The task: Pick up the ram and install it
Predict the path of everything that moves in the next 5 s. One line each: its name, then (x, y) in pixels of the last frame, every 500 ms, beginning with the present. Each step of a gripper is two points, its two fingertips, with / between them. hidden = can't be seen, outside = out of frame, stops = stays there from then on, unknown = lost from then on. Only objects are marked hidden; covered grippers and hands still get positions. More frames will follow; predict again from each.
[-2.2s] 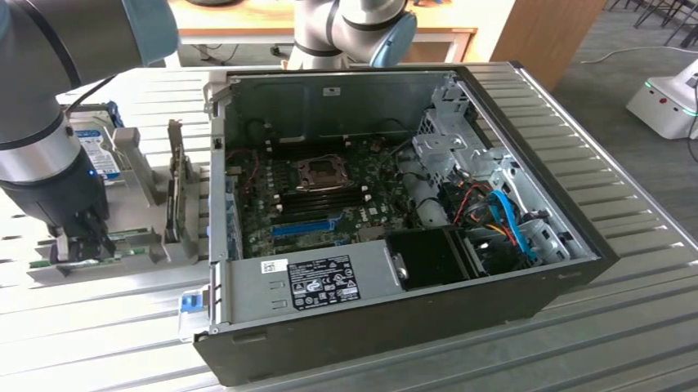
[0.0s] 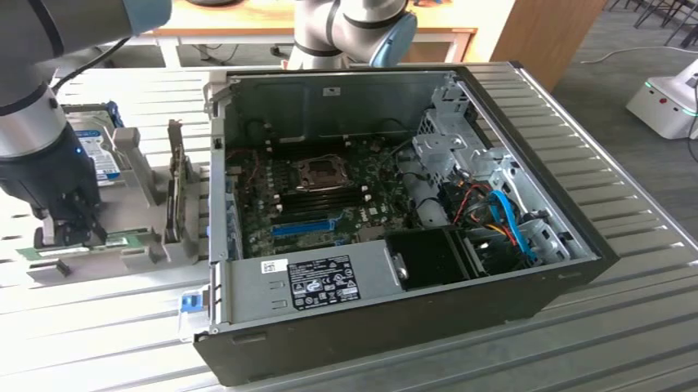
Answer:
green RAM stick: (80, 247) (76, 243) (72, 239) (67, 235) (63, 231) (60, 227) (57, 223) (55, 219) (52, 216) (49, 212) (46, 208)
black robot gripper: (94, 246)/(95, 241) (91, 242)/(92, 236) (87, 238)/(89, 232) (84, 233)/(85, 228) (80, 229)/(81, 223) (76, 224)/(77, 219) (73, 220)/(74, 215) (70, 216)/(71, 211) (67, 212)/(68, 207) (64, 208)/(65, 203) (61, 204)/(62, 198)

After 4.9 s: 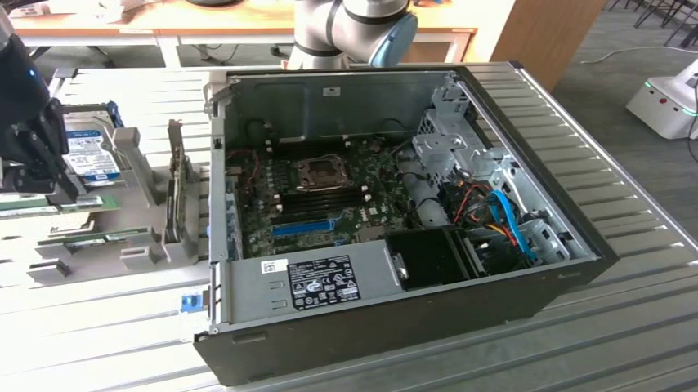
green RAM stick: (47, 209) (43, 204) (39, 199) (36, 194) (32, 189) (28, 185) (25, 181) (21, 176) (17, 172) stops
black robot gripper: (62, 205)/(63, 199) (58, 199)/(59, 194) (54, 195)/(55, 189) (50, 191)/(51, 185) (47, 185)/(48, 180) (44, 181)/(45, 175) (40, 177)/(41, 172) (37, 173)/(38, 167) (33, 168)/(34, 162) stops

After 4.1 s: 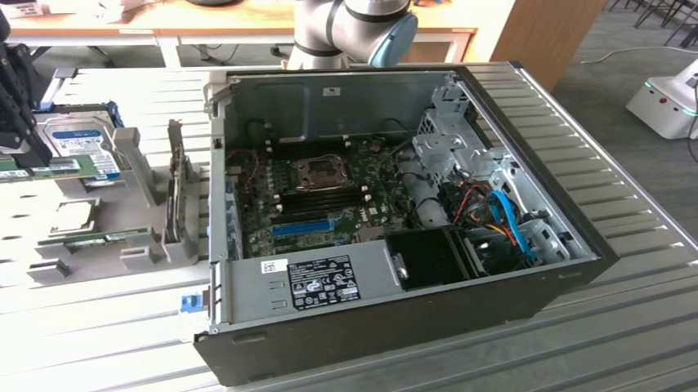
green RAM stick: (16, 171) (19, 170) (22, 168) (25, 167) (34, 166) (47, 165) (60, 164) (73, 163) (86, 162) (97, 162) (108, 161)
black robot gripper: (33, 167)/(34, 161) (35, 165)/(36, 160) (38, 164)/(39, 159) (40, 163)/(41, 157) (50, 162)/(51, 156) (64, 161)/(65, 155) (78, 160)/(79, 154) (92, 159)/(93, 153) (106, 158)/(107, 152) (117, 157)/(118, 152) (128, 156)/(129, 151)

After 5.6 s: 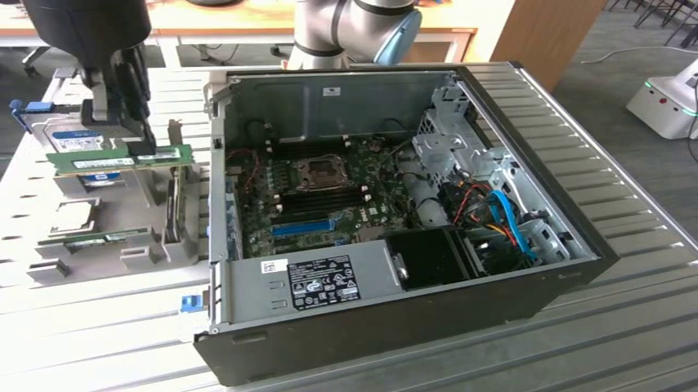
green RAM stick: (121, 159) (134, 158) (148, 157) (164, 156) (179, 154) (193, 154) (208, 152) (223, 151) (237, 150) (252, 149) (266, 148)
black robot gripper: (142, 155)/(143, 149) (155, 154)/(156, 149) (170, 153)/(171, 147) (185, 152)/(186, 146) (200, 151)/(201, 145) (214, 149)/(215, 144) (229, 148)/(230, 142) (244, 147)/(245, 141) (258, 146)/(260, 140) (274, 145)/(275, 139) (289, 143)/(289, 138)

